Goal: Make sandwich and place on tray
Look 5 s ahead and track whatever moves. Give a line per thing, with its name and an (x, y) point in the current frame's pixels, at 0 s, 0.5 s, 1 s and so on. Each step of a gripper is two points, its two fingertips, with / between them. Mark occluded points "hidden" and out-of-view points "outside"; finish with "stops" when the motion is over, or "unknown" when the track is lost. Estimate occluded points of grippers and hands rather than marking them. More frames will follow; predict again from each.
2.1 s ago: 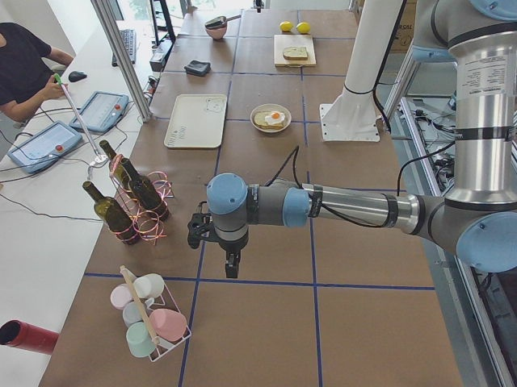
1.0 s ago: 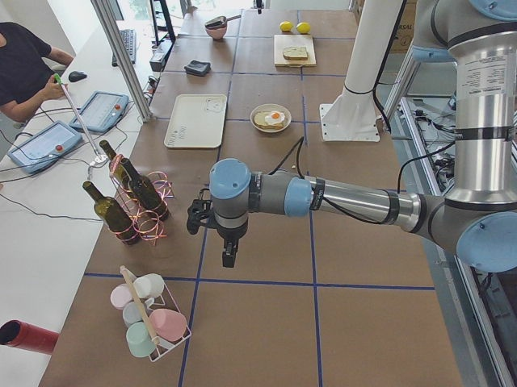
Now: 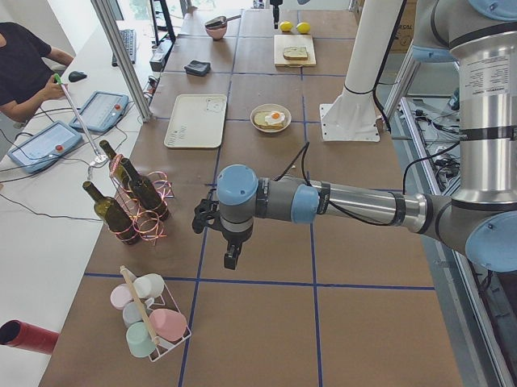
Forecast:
plain bread slice: (295, 53) (295, 53) (295, 53) (295, 53) (295, 53) (295, 53) (296, 54) (295, 55) (290, 54) (284, 57) (273, 74)
robot's right gripper: (279, 34)/(278, 29) (286, 44)/(285, 39) (292, 48)/(291, 43) (296, 51)/(295, 47) (297, 55)/(296, 52) (297, 56)/(296, 55) (297, 55)/(297, 54) (298, 54)/(297, 54) (294, 48)/(294, 48) (280, 54)/(279, 54) (263, 73)/(263, 73)

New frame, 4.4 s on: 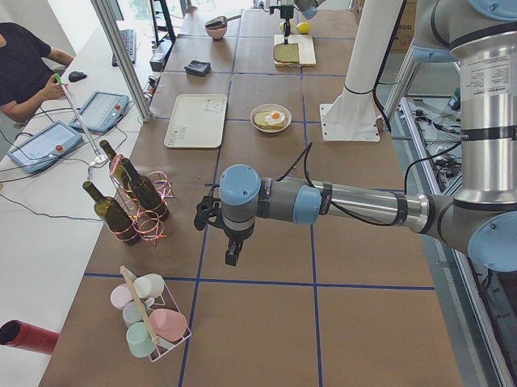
plain bread slice: (286, 53) (276, 70) (266, 87) (263, 98) (266, 104) (269, 110) (270, 114) stops
robot's left gripper: (234, 260)/(243, 232) (234, 260)/(242, 232) (233, 259)/(242, 232) (232, 260)/(242, 232) (232, 260)/(242, 232) (232, 259)/(242, 232) (232, 259)/(242, 232) (233, 248)/(243, 221) (242, 207)/(248, 182) (263, 160)/(263, 141) (276, 141)/(275, 130)
robot's right gripper: (285, 51)/(285, 51) (266, 67)/(266, 67) (263, 90)/(263, 91) (267, 103)/(267, 103) (271, 108)/(271, 108) (271, 108)/(272, 108) (271, 108)/(272, 108) (269, 105)/(272, 105) (259, 80)/(265, 81) (256, 58)/(262, 58) (262, 46)/(265, 45)

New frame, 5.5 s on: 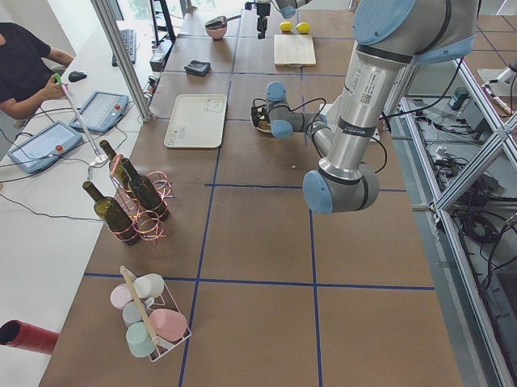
plain bread slice: (270, 114) (270, 114) (270, 114) (270, 114) (249, 107) (225, 104) (202, 109) stops
round white plate: (271, 118) (271, 118) (271, 118) (271, 118) (251, 110) (227, 107) (204, 111) (201, 114) stops
bread slice with fried egg: (270, 119) (270, 119) (270, 119) (270, 119) (250, 111) (226, 108) (203, 113) (200, 115) stops
robot's left gripper: (275, 136)/(274, 129) (275, 136)/(274, 131) (274, 136)/(273, 133) (273, 131)/(273, 130) (269, 119)/(269, 118) (240, 116)/(239, 115) (217, 122)/(217, 121) (216, 123)/(215, 122) (218, 126)/(214, 120) (231, 137)/(229, 131) (234, 185)/(236, 174)

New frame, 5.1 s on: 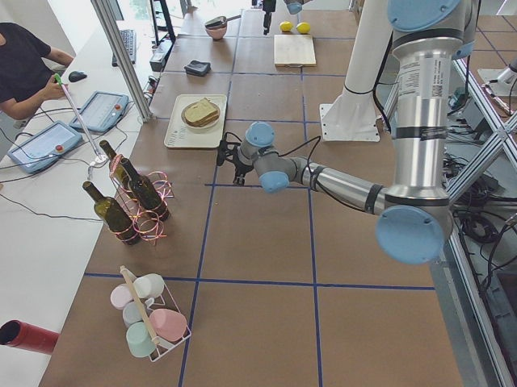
robot's left gripper: (232, 192)/(235, 181) (215, 245)/(225, 222) (226, 268)/(234, 241) (234, 274)/(241, 246) (233, 273)/(241, 245) (227, 268)/(235, 241) (226, 265)/(233, 238) (227, 270)/(236, 243) (229, 277)/(238, 249) (228, 279)/(236, 251) (231, 282)/(238, 253)
robot's right gripper: (268, 38)/(269, 36) (267, 25)/(267, 20) (268, 21)/(269, 17) (268, 21)/(269, 16) (265, 11)/(264, 4) (268, 7)/(266, 0) (269, 7)/(267, 1) (271, 9)/(270, 2) (273, 12)/(271, 6) stops

